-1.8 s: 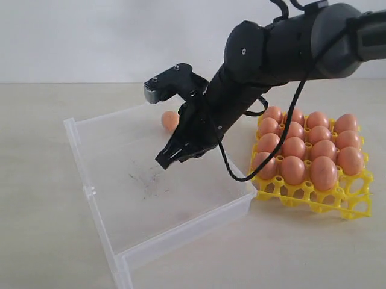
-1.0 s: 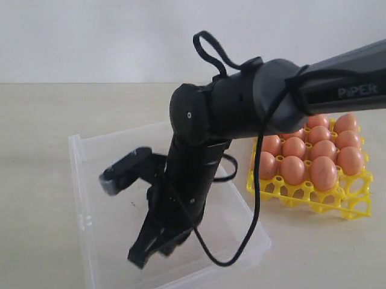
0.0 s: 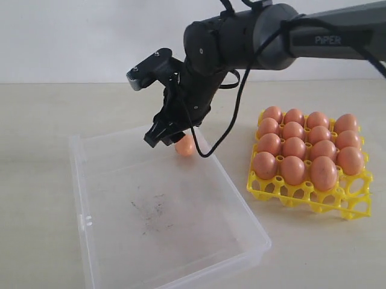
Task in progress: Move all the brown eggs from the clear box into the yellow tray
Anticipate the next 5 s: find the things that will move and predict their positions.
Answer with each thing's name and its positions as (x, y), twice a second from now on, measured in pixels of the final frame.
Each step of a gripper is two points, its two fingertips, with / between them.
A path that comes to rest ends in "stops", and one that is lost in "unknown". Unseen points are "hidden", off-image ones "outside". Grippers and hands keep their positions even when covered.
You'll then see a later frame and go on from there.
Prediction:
brown egg: (185, 146) (180, 149) (179, 146) (181, 152) (184, 160) (183, 161) (179, 162) (178, 163) (168, 154) hidden (244, 130)
clear plastic box: (163, 206) (163, 206) (167, 205) (168, 205) (168, 205) (168, 205) (168, 205) (168, 205) (167, 204) (164, 199) (163, 197)
robot's right gripper: (165, 140)/(183, 124) (169, 159)/(189, 139) (163, 144)/(189, 134) (158, 149)/(182, 138) (170, 168)/(186, 149) (181, 173)/(189, 150) (173, 172)/(178, 153) (163, 181)/(164, 157) (155, 162)/(166, 146) (151, 141)/(167, 131) (208, 126)/(229, 121)

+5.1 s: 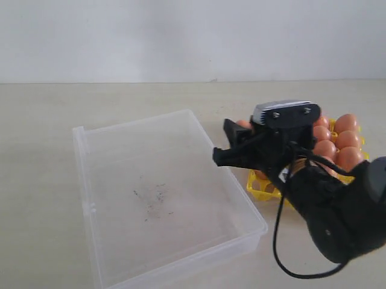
brown egg: (244, 130) (349, 160) (374, 170) hidden (347, 170) hidden hidden (344, 177) stops
yellow egg tray: (309, 165) (309, 165) (309, 165) (309, 165) (309, 165) (308, 164) (306, 162) (304, 161) stops
robot's right gripper: (229, 125)/(251, 122) (340, 158)/(368, 162) (349, 148)/(377, 156) (344, 155)/(372, 164) (350, 160)/(376, 170) (338, 163)/(364, 171) (331, 160)/(361, 168) (330, 137)/(366, 142) (341, 96)/(384, 89) (341, 93)/(385, 76) outside

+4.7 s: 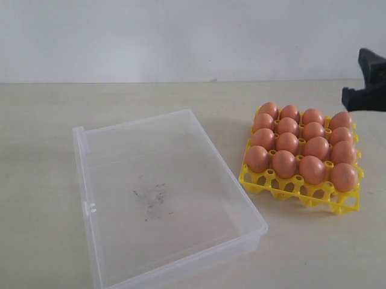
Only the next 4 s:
robot's right gripper: (364, 51)/outside outside outside stops

